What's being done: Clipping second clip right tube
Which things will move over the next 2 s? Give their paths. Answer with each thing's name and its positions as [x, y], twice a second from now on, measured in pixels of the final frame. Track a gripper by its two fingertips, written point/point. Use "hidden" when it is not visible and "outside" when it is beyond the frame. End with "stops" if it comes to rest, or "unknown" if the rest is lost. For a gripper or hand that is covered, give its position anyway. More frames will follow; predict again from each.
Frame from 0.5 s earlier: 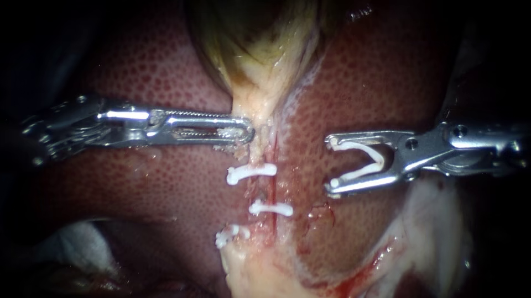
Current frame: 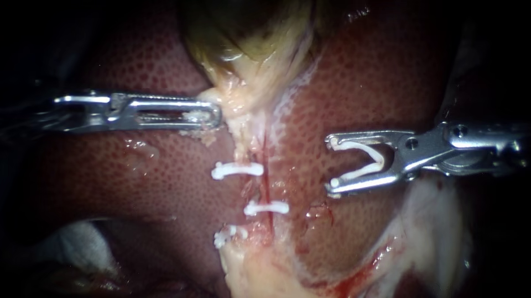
open white surgical clip: [358, 162] [344, 168] [312, 180] [280, 191] [248, 203]
left gripper: [222, 113]/[220, 119] [201, 99]/[200, 107] stops
right gripper: [328, 141]/[329, 191] [314, 147]/[314, 197] [285, 165]/[283, 202] [255, 183]/[253, 207] [225, 201]/[222, 213]

